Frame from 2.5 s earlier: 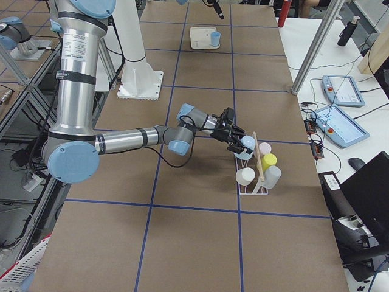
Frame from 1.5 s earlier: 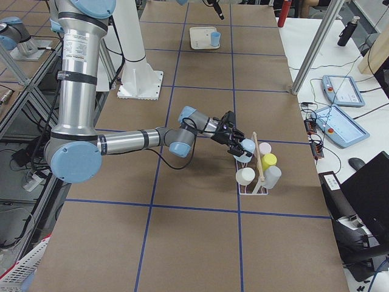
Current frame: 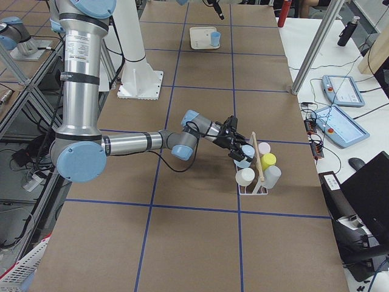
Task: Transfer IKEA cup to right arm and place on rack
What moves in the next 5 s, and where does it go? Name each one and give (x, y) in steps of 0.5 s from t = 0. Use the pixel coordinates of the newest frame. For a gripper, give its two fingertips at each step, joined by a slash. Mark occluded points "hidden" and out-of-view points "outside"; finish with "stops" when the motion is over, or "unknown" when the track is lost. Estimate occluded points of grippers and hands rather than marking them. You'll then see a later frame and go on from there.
robot's left gripper: (222, 17)/(223, 19) (222, 17)/(223, 19) (222, 16)/(223, 18) (223, 13)/(224, 16) (217, 17)/(219, 21) (214, 20)/(216, 25) (217, 23)/(219, 29) (216, 25)/(219, 30) (214, 27)/(216, 33) (213, 29)/(214, 35) (213, 32)/(214, 35)
robot's right gripper: (252, 150)/(252, 160) (252, 146)/(252, 159) (256, 132)/(256, 146) (257, 105)/(257, 121) (255, 81)/(254, 100) (249, 62)/(245, 81) (244, 56)/(239, 74) stops

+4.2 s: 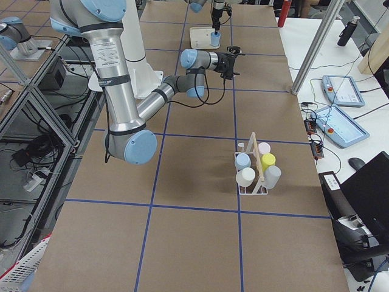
light blue cup: (215, 39) (215, 39) (215, 39) (215, 38) (217, 34) (226, 26) (232, 23) (234, 26) (231, 36) (227, 46) (223, 54)
robot's left gripper: (213, 28)/(215, 34) (213, 31)/(214, 35) (213, 32)/(214, 36) (213, 34)/(213, 35) (214, 29)/(214, 29) (223, 19)/(223, 19) (230, 20)/(231, 20) (232, 26)/(232, 26) (227, 42)/(227, 42) (223, 50)/(223, 49) (220, 55)/(220, 54)
robot's right gripper: (244, 56)/(239, 73) (244, 57)/(239, 74) (244, 58)/(239, 75) (244, 58)/(239, 76) (243, 58)/(238, 76) (238, 60)/(233, 77) (236, 55)/(231, 71) (234, 54)/(229, 70) (232, 54)/(227, 70) (230, 55)/(226, 71) (225, 49)/(221, 64)

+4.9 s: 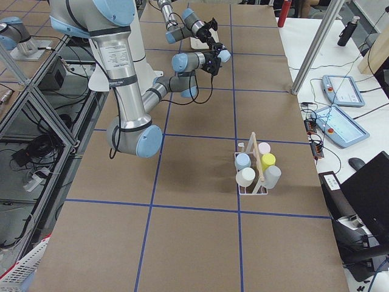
robot's left gripper: (220, 54)/(220, 54) (221, 54)/(221, 54) (221, 52)/(221, 51) (219, 53)/(219, 53) (218, 53)/(218, 53) (216, 55)/(216, 55) (214, 55)/(214, 55) (214, 57)/(214, 56) stops

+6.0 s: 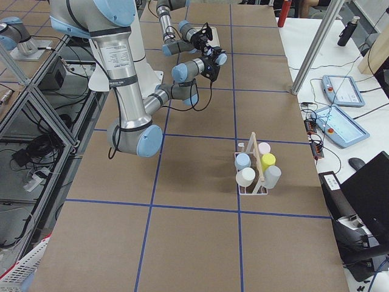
light blue cup: (219, 58) (231, 67) (242, 75) (252, 85) (252, 98) (252, 112) (251, 124) (249, 129) (248, 134) (246, 137) (245, 138)
robot's left gripper: (213, 61)/(211, 49) (218, 58)/(216, 47) (225, 57)/(224, 48) (227, 51)/(227, 47) (226, 43)/(226, 45) (230, 32)/(228, 40) (231, 24)/(228, 32) stops
robot's right gripper: (224, 51)/(221, 62) (236, 58)/(234, 70) (248, 71)/(246, 83) (259, 80)/(257, 92) (262, 96)/(260, 106) (262, 110)/(259, 119) (258, 120)/(255, 129) (256, 126)/(253, 134) (255, 130)/(252, 139) (254, 133)/(252, 142) (253, 135)/(250, 143)

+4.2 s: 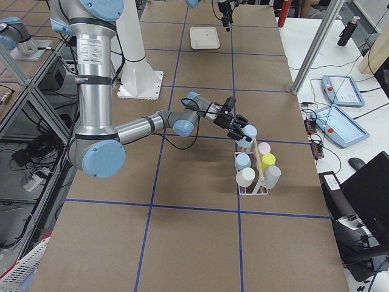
light blue cup: (247, 136) (246, 137) (245, 138) (243, 140) (241, 144) (238, 147) stops
robot's left gripper: (232, 23)/(228, 31) (232, 23)/(228, 31) (231, 23)/(228, 31) (231, 23)/(228, 31) (231, 24)/(228, 31) (233, 22)/(230, 29) (240, 13)/(236, 21) (241, 0)/(236, 7) outside outside outside
robot's right gripper: (254, 132)/(252, 140) (254, 134)/(251, 143) (252, 135)/(249, 143) (251, 134)/(248, 143) (251, 130)/(247, 142) (251, 122)/(249, 134) (252, 131)/(254, 146) (237, 143)/(241, 161) (221, 151)/(226, 172) (218, 154)/(224, 175) (218, 168)/(223, 189)

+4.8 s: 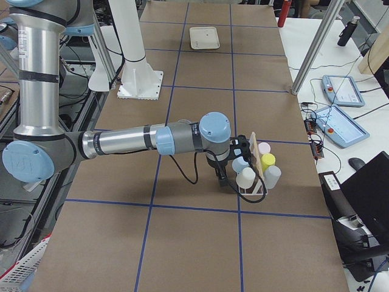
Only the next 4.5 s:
robot's right gripper: (217, 161)/(222, 182) (223, 178)/(227, 200) (223, 183)/(226, 205) (223, 187)/(227, 209) (220, 192)/(223, 214) stops

